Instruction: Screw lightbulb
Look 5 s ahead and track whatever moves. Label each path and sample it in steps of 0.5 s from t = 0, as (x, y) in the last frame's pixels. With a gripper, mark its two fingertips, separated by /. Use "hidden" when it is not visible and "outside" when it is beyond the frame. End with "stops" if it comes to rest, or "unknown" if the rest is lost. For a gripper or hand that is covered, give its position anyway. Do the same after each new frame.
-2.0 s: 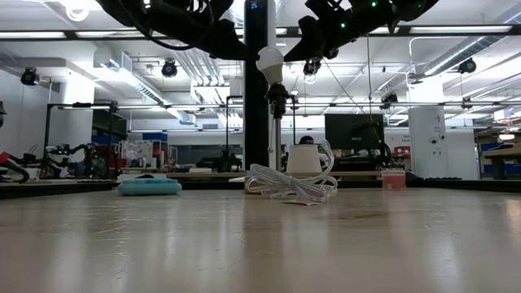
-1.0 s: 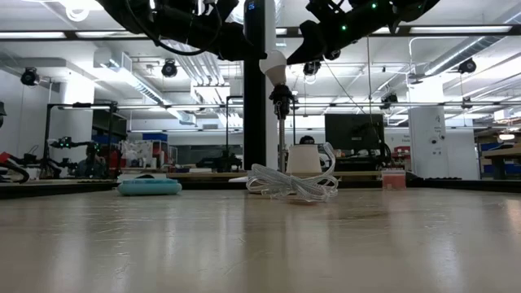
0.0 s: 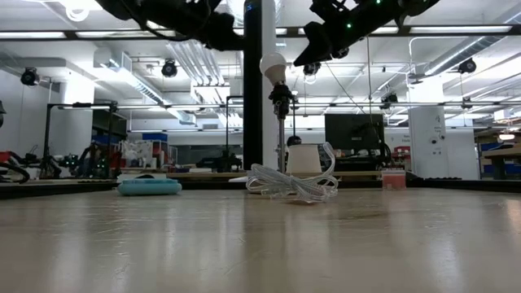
robot's left gripper: (254, 46)/(254, 46) (251, 55)/(251, 55) (257, 68)/(257, 68) (263, 64)/(263, 64) (264, 67)/(264, 67) (268, 63)/(268, 63) (270, 61)/(270, 61) (270, 62)/(270, 62) (268, 65)/(268, 65) (265, 65)/(265, 65) (266, 59)/(266, 59)

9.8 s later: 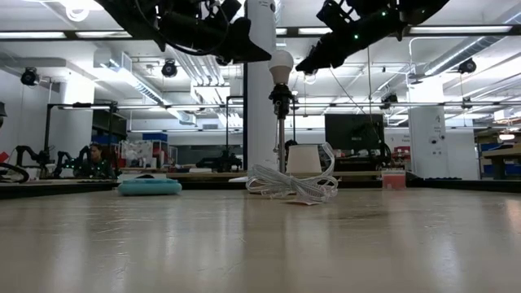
robot's left gripper: (270, 58)/(270, 58) (267, 60)/(267, 60) (265, 65)/(265, 65) (268, 65)/(268, 65) (269, 69)/(269, 69) (267, 69)/(267, 69) (268, 64)/(268, 64) (266, 66)/(266, 66) stops

